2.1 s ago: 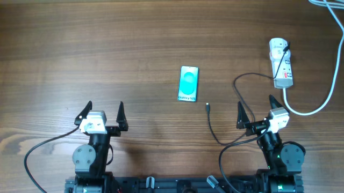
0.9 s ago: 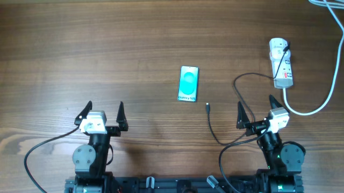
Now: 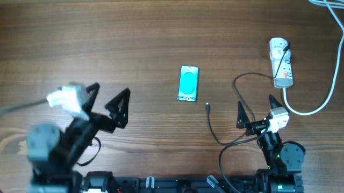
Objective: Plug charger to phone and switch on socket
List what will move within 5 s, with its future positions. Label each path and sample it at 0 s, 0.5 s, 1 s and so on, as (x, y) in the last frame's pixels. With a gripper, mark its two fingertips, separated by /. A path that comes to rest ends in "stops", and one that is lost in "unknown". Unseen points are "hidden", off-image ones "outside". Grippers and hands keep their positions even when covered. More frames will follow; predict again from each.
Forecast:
blue-screen smartphone: (188, 84) (188, 84) (188, 84) (188, 84) (188, 84) (188, 84) (189, 84) (190, 75) (192, 53) (181, 42) (171, 37)
robot's left gripper: (101, 84)/(129, 89) (142, 76)/(170, 74) (167, 75)/(193, 73) (174, 82)/(198, 81) (177, 82)/(201, 81) (176, 83)/(200, 83) (181, 84)/(199, 84) (183, 86)/(200, 86) (189, 58)/(200, 46) (178, 47)/(180, 27) (171, 46)/(173, 24)

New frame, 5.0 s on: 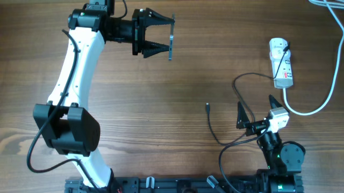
robot's right gripper: (240, 102)/(268, 96) (240, 102)/(268, 96) (240, 102)/(268, 96) (240, 102)/(268, 96) (240, 102)/(268, 96) (240, 102)/(268, 96) (231, 127)/(236, 107) (224, 98)/(240, 96) (165, 71)/(201, 63) (159, 43)/(183, 42) (167, 37)/(177, 37)

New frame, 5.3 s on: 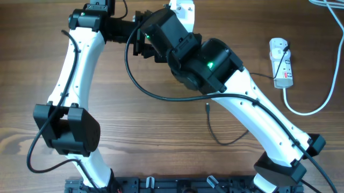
blue-screen smartphone: hidden hidden hidden hidden hidden hidden (173, 34) (170, 36) (158, 42) (151, 45) (150, 45)
robot's left gripper: (170, 48)/(173, 26) (170, 51)/(173, 21) (171, 47)/(173, 24) (172, 42)/(173, 30) (172, 40)/(173, 32) (172, 36)/(172, 35) (172, 35)/(172, 34) (170, 39)/(170, 39) (157, 44)/(157, 44) (149, 47)/(149, 46) (149, 47)/(149, 47)
robot's right gripper: (168, 36)/(177, 36) (172, 35)/(173, 35) (180, 40)/(181, 41) (180, 37)/(181, 38) (180, 36)/(180, 37) (178, 36)/(178, 39) (252, 20)/(279, 47) (267, 53)/(297, 68) (220, 97)/(229, 98) (208, 110)/(214, 111) (207, 113)/(212, 113)

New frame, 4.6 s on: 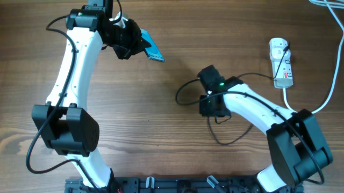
blue-screen smartphone: (150, 45) (150, 45) (150, 45) (165, 35) (187, 39) (193, 38) (193, 38) (195, 40) stops
black charger cable: (245, 105) (244, 105) (244, 105) (234, 99) (232, 96) (231, 94) stops
robot's left gripper: (149, 47)/(149, 46) (149, 47)/(149, 47) (149, 47)/(149, 47) (172, 37)/(172, 37) (195, 45)/(195, 44) (197, 44)/(197, 44) (193, 42)/(193, 42) (194, 45)/(194, 45) stops
robot's right gripper: (206, 111)/(213, 112) (208, 113)/(211, 113) (209, 113)/(209, 113) (192, 99)/(192, 99) (193, 88)/(193, 88) (197, 83)/(197, 83) (191, 84)/(191, 84) (189, 84)/(189, 84) (190, 83)/(190, 83) stops

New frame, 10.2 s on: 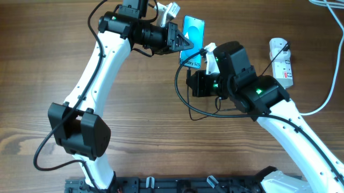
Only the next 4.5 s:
blue-screen smartphone: (192, 42) (192, 42) (193, 42) (193, 43) (190, 44) (190, 46) (192, 49) (196, 50) (195, 41) (189, 34)
black charger cable: (228, 93) (228, 92) (229, 93) (230, 93) (229, 94) (228, 94) (227, 94) (226, 93) (223, 87) (220, 84)
robot's left gripper: (191, 46)/(192, 46) (192, 46)/(192, 46) (194, 47)/(194, 47) (193, 48)/(193, 48) (191, 49)/(191, 49) (189, 50)/(189, 49) (194, 58)/(194, 58) (194, 56)/(194, 56) (191, 41)/(191, 41) (186, 39)/(186, 39)
robot's right gripper: (188, 81)/(189, 81) (189, 81)/(189, 81) (190, 80)/(190, 80) (190, 79)/(191, 79) (189, 79)/(189, 79) (187, 78)/(188, 78) (189, 58)/(193, 58) (200, 62)/(224, 67) (224, 82)/(249, 89) (214, 85)/(237, 90)

